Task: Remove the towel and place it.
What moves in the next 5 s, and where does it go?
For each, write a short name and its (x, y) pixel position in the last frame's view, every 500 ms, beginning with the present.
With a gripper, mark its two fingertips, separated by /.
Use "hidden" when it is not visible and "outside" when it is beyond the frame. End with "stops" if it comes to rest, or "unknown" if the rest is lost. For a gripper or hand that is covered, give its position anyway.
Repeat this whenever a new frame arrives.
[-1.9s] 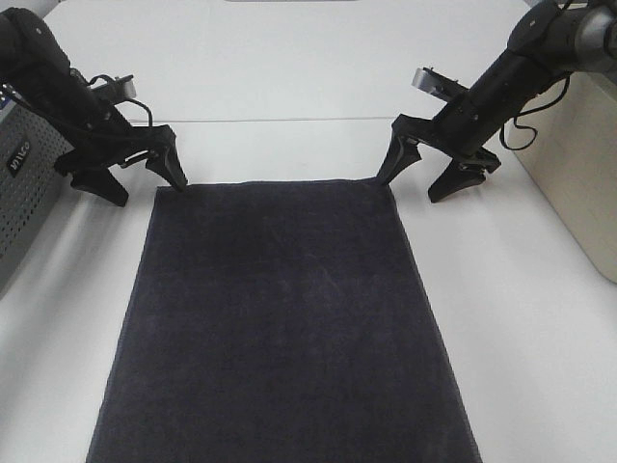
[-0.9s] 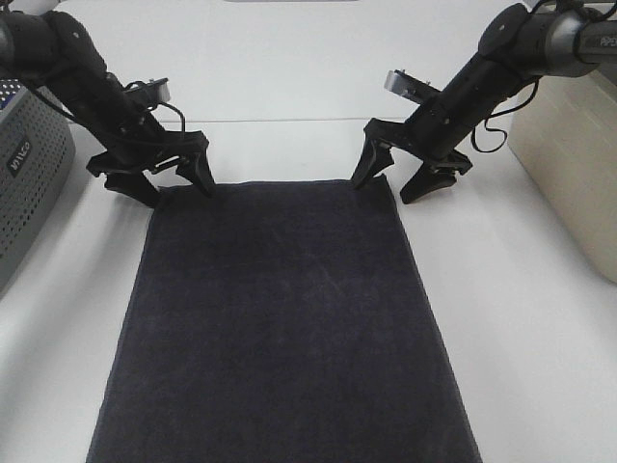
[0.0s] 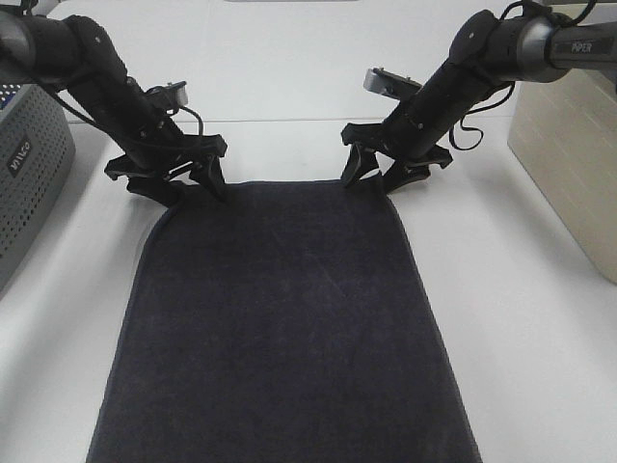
dark navy towel: (281, 330) (282, 330) (283, 329) (290, 317) (297, 304) (301, 294) (299, 288) (296, 283) (294, 282) (294, 287) (294, 293)
left gripper: (176, 205)/(224, 200) (186, 205)/(211, 201) (194, 200)/(201, 198) (197, 166)/(203, 164) (199, 133)/(205, 129) (200, 109)/(206, 105) (200, 97)/(207, 93) (204, 87)/(211, 83) (208, 84)/(215, 80) (211, 100)/(218, 96) (211, 113)/(219, 109)
right gripper: (345, 187)/(385, 192) (358, 190)/(379, 193) (370, 188)/(375, 190) (372, 149)/(377, 151) (374, 110)/(380, 113) (376, 86)/(381, 90) (377, 76)/(382, 80) (378, 67)/(383, 71) (379, 64)/(384, 68) (377, 81)/(383, 85) (377, 96)/(383, 100)

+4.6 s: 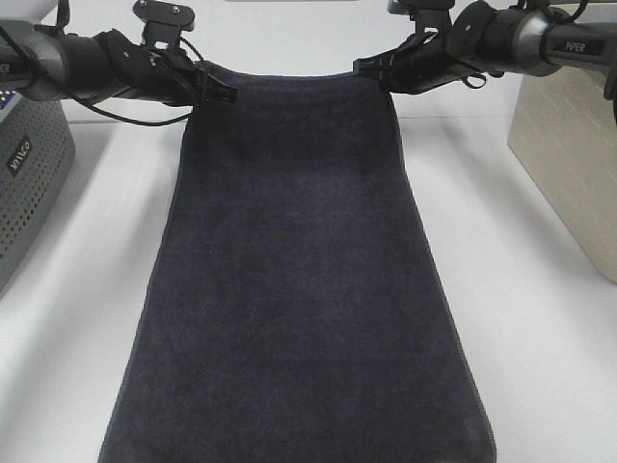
dark navy towel: (294, 288) (294, 293) (294, 296) (294, 298) (294, 301) (294, 305) stops
left gripper: (211, 103)/(219, 99) (211, 115)/(219, 111) (212, 122)/(220, 118) (213, 128)/(220, 124) (213, 131)/(222, 126) (212, 127)/(225, 120) (171, 84)/(209, 85) (130, 42)/(192, 53) outside outside outside
right gripper: (377, 85)/(383, 89) (377, 98)/(383, 102) (377, 101)/(383, 105) (377, 104)/(383, 108) (373, 109)/(382, 112) (365, 115)/(380, 118) (374, 79)/(411, 82) (387, 40)/(443, 42) outside outside outside

